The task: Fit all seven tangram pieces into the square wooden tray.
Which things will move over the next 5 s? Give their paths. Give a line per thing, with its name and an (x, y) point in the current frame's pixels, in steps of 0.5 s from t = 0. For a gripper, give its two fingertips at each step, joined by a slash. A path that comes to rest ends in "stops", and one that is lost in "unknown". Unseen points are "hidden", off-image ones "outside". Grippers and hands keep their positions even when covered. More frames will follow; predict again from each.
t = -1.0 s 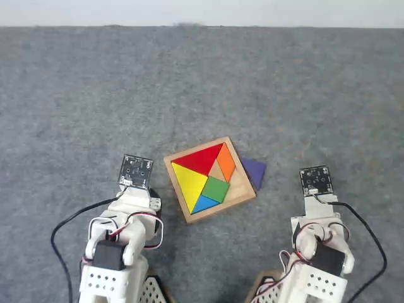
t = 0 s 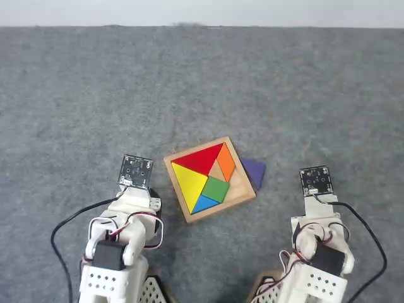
right gripper: (307, 215)/(313, 214) (307, 215)/(313, 214) (307, 215)/(313, 214) (307, 215)/(313, 214) (307, 215)/(313, 214) (302, 207)/(309, 206) (295, 193)/(301, 192) (270, 173)/(280, 169) (254, 174)/(271, 166) (247, 175)/(267, 165) (247, 175)/(265, 167)

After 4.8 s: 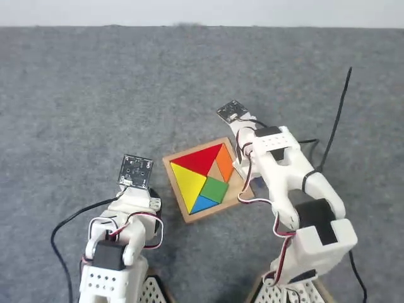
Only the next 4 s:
purple triangle piece: (257, 171) (255, 174) (231, 192) stops
right gripper: (247, 174)/(266, 165) (247, 175)/(264, 169) (224, 190)/(241, 186) (223, 188)/(239, 187) (227, 183)/(243, 180) (232, 178)/(247, 173) (252, 185)/(264, 181) (278, 200)/(286, 198) (285, 203)/(292, 202)

